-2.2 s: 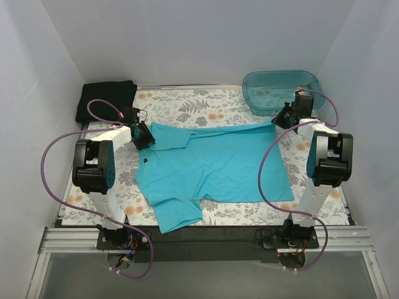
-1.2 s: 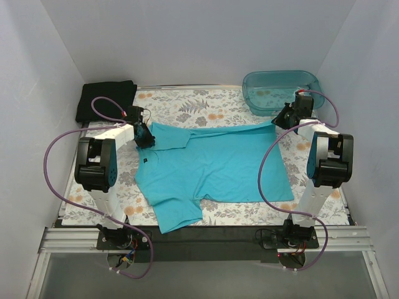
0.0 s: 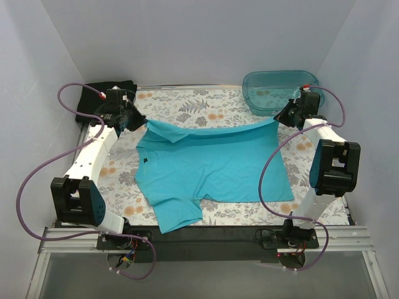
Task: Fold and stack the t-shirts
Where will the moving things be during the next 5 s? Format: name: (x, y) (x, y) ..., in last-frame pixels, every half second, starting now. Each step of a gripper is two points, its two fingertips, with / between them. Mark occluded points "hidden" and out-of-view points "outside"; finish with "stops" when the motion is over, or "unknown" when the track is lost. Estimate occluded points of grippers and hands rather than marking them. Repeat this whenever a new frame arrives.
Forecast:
robot's left gripper: (145, 121)/(147, 120) (145, 132)/(147, 130) (146, 144)/(147, 142) (147, 157)/(150, 153) (139, 156)/(149, 145) (147, 140)/(155, 131) (146, 141)/(148, 139) (138, 145)/(140, 142) (136, 140)/(142, 132) (139, 137)/(142, 134) (134, 134)/(143, 123)
robot's right gripper: (275, 118)/(276, 118) (275, 124)/(276, 124) (276, 138)/(276, 138) (274, 144)/(279, 147) (276, 137)/(282, 140) (264, 132)/(269, 134) (265, 134)/(270, 137) (267, 135)/(272, 138) (266, 131)/(271, 134) (272, 131)/(276, 134) (278, 129)/(283, 132)

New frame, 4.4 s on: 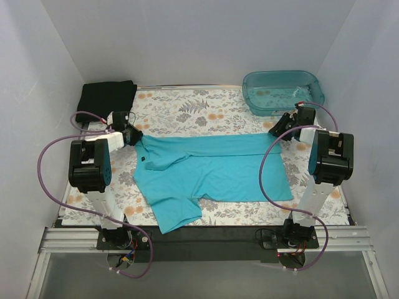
robot's left gripper: (138, 139)/(141, 135) (136, 135)/(143, 126) (159, 136)/(172, 132) (173, 159)/(181, 160) (175, 156)/(181, 159) (176, 157)/(182, 159) (177, 160)/(184, 162) (175, 156)/(183, 159) (175, 157)/(181, 159) (175, 157)/(177, 158) (179, 155)/(181, 156)
robot's right gripper: (270, 131)/(275, 134) (279, 130)/(283, 134) (256, 126)/(262, 127) (246, 153)/(252, 153) (253, 154)/(266, 153) (257, 155)/(271, 154) (258, 155)/(272, 154) (258, 156)/(272, 156) stops

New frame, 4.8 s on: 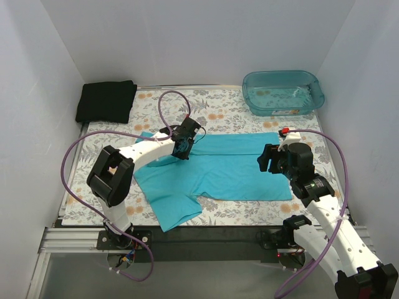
robot's left gripper: (179, 156)/(182, 157) (179, 161)/(189, 164) (138, 159)/(156, 150) (144, 162)/(159, 152) (147, 163)/(159, 155) (147, 166)/(160, 157) (147, 166)/(160, 158) (147, 163)/(161, 155) (153, 164)/(161, 159) (152, 170)/(157, 167) (148, 173)/(158, 165)
robot's right gripper: (259, 158)/(272, 157) (257, 160)/(270, 159) (236, 162)/(245, 160) (193, 161)/(199, 161) (183, 162)/(187, 163) (180, 162)/(184, 163) (182, 163)/(183, 163) (182, 163)/(183, 164) (182, 162)/(182, 162) (181, 159)/(182, 159) (184, 163)/(184, 163)

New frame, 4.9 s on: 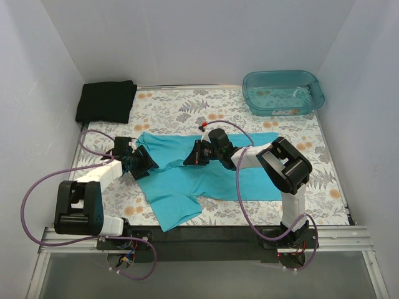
robot's left gripper: (148, 174)/(158, 166) (153, 167)/(159, 162) (155, 165)/(157, 164) (152, 171)/(153, 169) (150, 175)/(154, 170) (145, 144)/(152, 137) (150, 141)/(153, 137) (152, 131)/(159, 122) (135, 157)/(146, 144) (139, 184)/(149, 174) (146, 184)/(151, 179)
robot's right gripper: (184, 163)/(184, 163) (184, 163)/(184, 163) (184, 163)/(184, 163) (186, 165)/(187, 165) (187, 166)/(189, 166) (225, 130)/(230, 131) (264, 136)/(269, 138) (277, 130)/(282, 134) (273, 146)/(282, 149) (277, 179)/(287, 182) (278, 185)/(288, 188)

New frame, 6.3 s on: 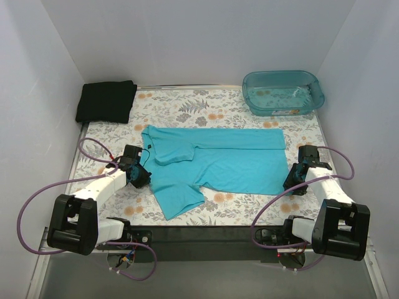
turquoise t-shirt: (211, 165) (211, 165) (211, 164) (210, 159) (210, 156) (210, 154) stops
robot's left gripper: (148, 183)/(149, 181) (145, 185)/(146, 183) (142, 177)/(144, 175) (141, 167)/(143, 166) (140, 162)/(142, 160) (141, 163)/(143, 161) (137, 161)/(144, 155) (131, 167)/(146, 154) (149, 195)/(163, 186) (159, 193)/(168, 187) (165, 190)/(167, 188)
robot's right gripper: (287, 189)/(293, 193) (290, 191)/(291, 191) (294, 177)/(295, 178) (291, 167)/(291, 167) (291, 162)/(291, 162) (289, 161)/(290, 161) (285, 156)/(292, 159) (251, 146)/(261, 147) (202, 183)/(208, 181) (191, 185)/(197, 183) (194, 184)/(194, 183)

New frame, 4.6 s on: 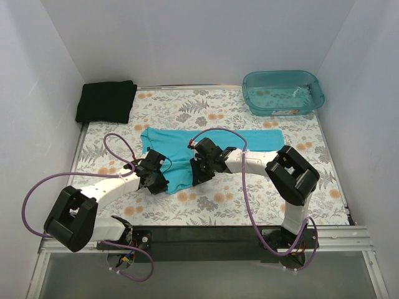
robot's left gripper: (165, 190)/(167, 188) (165, 175)/(167, 173) (167, 137)/(169, 136) (168, 130)/(170, 130) (157, 134)/(171, 128) (134, 166)/(149, 155) (135, 174)/(148, 164) (137, 172)/(147, 165) (138, 171)/(145, 166) (137, 168)/(146, 160) (140, 172)/(146, 166)
robot's right gripper: (193, 184)/(195, 184) (194, 178)/(194, 178) (196, 149)/(196, 149) (198, 144)/(199, 144) (200, 140)/(207, 139) (244, 144)/(255, 144) (282, 162)/(293, 169) (283, 167)/(290, 173) (286, 167)/(288, 169) stops

